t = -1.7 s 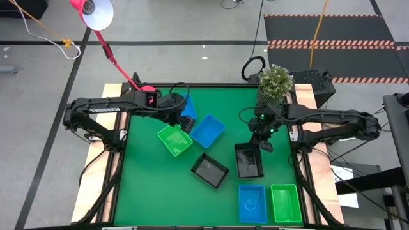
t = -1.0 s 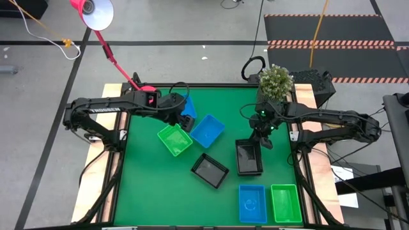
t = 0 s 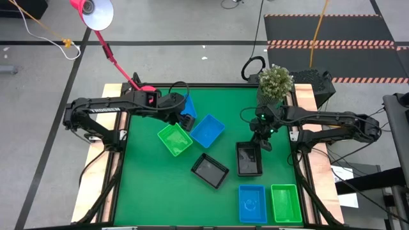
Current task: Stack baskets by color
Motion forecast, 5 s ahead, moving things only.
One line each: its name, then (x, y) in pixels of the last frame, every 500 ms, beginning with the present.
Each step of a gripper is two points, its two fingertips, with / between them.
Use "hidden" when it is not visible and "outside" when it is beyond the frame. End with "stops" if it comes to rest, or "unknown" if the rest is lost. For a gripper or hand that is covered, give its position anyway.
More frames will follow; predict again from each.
robot's left gripper: (185, 118)/(194, 123) (185, 118)/(194, 123) (185, 118)/(193, 122) (185, 118)/(193, 122) (185, 113)/(193, 118) (180, 115)/(188, 119) (177, 122)/(186, 127) (180, 119)/(188, 123) (183, 118)/(191, 122) (191, 115)/(199, 119) (197, 120)/(204, 124)
robot's right gripper: (249, 143)/(249, 143) (248, 142)/(247, 140) (248, 143)/(248, 140) (249, 145)/(249, 140) (248, 144)/(248, 140) (249, 146)/(249, 142) (246, 135)/(247, 131) (248, 131)/(249, 128) (248, 129)/(249, 125) stops

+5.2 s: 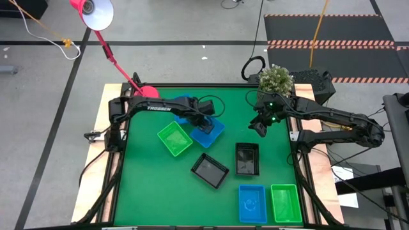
blue basket: (208, 131) (208, 126) (208, 121) (205, 119) (204, 123) (206, 124) (208, 123) (211, 122) (214, 121) (230, 140) (247, 158)
robot's left gripper: (199, 123)/(204, 126) (201, 123)/(201, 123) (201, 113)/(201, 113) (197, 111)/(197, 111) (198, 117)/(199, 117) (198, 117)/(199, 117) (199, 116)/(199, 116) (199, 116)/(199, 116) (204, 115)/(208, 117) (190, 104)/(198, 109) (182, 109)/(189, 115)
robot's right gripper: (248, 126)/(250, 122) (242, 120)/(245, 117) (233, 100)/(237, 95) (213, 105)/(217, 97) (210, 107)/(213, 101) (211, 113)/(212, 107) (215, 110)/(217, 103) (215, 107)/(215, 106) (220, 107)/(220, 107) (228, 118)/(228, 118) (249, 143)/(249, 143)

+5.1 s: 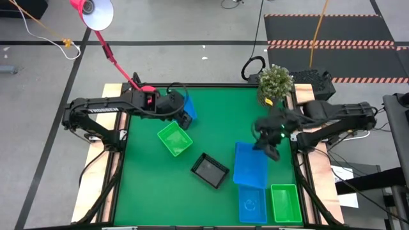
blue basket: (251, 165) (267, 194) (268, 207) (264, 206) (261, 205) (258, 204) (257, 203) stops
robot's left gripper: (182, 110)/(189, 116) (181, 118)/(189, 123) (181, 129)/(189, 134) (181, 130)/(189, 135) (181, 127)/(189, 132) (181, 126)/(189, 131) (181, 125)/(189, 130) (180, 124)/(188, 129) stops
robot's right gripper: (253, 149)/(253, 149) (265, 173)/(265, 173) (265, 186)/(265, 186) (263, 186)/(263, 186) (258, 187)/(258, 186) (256, 186)/(256, 186) (255, 186)/(255, 186) (254, 185)/(254, 184) (254, 184)/(254, 184) (254, 187)/(254, 186) (253, 190)/(253, 185)

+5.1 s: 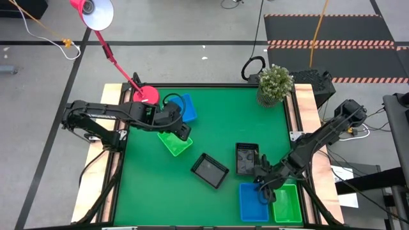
robot's left gripper: (179, 122)/(188, 127) (176, 125)/(185, 129) (183, 147)/(189, 151) (175, 155)/(180, 157) (169, 132)/(179, 137) (168, 117)/(176, 123) (168, 116)/(176, 121) (165, 125)/(173, 130) (165, 125)/(173, 131) (166, 128)/(169, 131) (169, 131)/(169, 131)
robot's right gripper: (253, 190)/(253, 184) (256, 189)/(255, 182) (252, 176)/(252, 170) (248, 165)/(248, 159) (250, 164)/(250, 160) (252, 162)/(254, 159) (251, 158)/(252, 155) (251, 158)/(252, 154) (251, 158)/(253, 154) (251, 158)/(252, 154) (244, 144)/(245, 140)

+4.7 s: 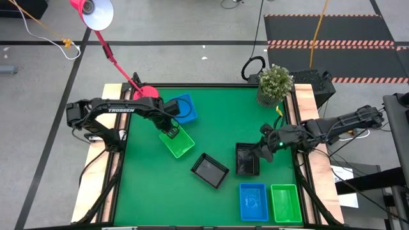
green basket: (177, 141) (185, 139) (200, 134) (205, 139) (207, 138) (206, 138) (205, 139) (220, 147) (248, 158) (281, 167) (286, 171)
robot's left gripper: (168, 130)/(169, 131) (174, 129)/(174, 129) (188, 121)/(189, 122) (195, 126)/(195, 126) (198, 125)/(198, 125) (198, 124)/(199, 124) (203, 118)/(204, 120) (198, 111)/(202, 118) (196, 111)/(201, 116) (197, 124)/(202, 128) (200, 128)/(205, 131)
robot's right gripper: (248, 152)/(249, 149) (237, 132)/(239, 128) (214, 117)/(215, 109) (204, 119)/(204, 111) (205, 118)/(205, 111) (206, 120)/(206, 117) (208, 120)/(208, 120) (216, 126)/(216, 126) (250, 136)/(250, 136) (290, 146)/(290, 146) (287, 153)/(287, 153)

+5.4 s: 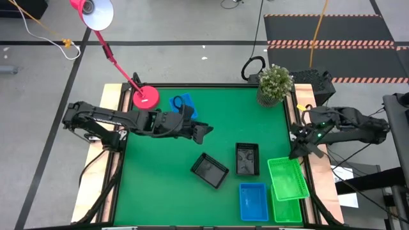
green basket: (288, 179) (285, 185) (286, 195) (288, 208) (288, 204) (287, 201) (286, 204) stops
robot's left gripper: (209, 125)/(214, 128) (217, 127)/(222, 130) (222, 130)/(226, 133) (222, 131)/(226, 135) (222, 132)/(227, 136) (222, 132)/(227, 136) (222, 131)/(227, 135) (222, 131)/(227, 135) (220, 128)/(225, 132) stops
robot's right gripper: (289, 158)/(289, 158) (285, 164)/(285, 164) (285, 175)/(285, 175) (289, 188)/(289, 187) (291, 185)/(291, 185) (291, 183)/(291, 183) (291, 187)/(290, 185) (293, 188)/(293, 184) (287, 189)/(286, 185) (282, 190)/(281, 188) (282, 188)/(280, 182)

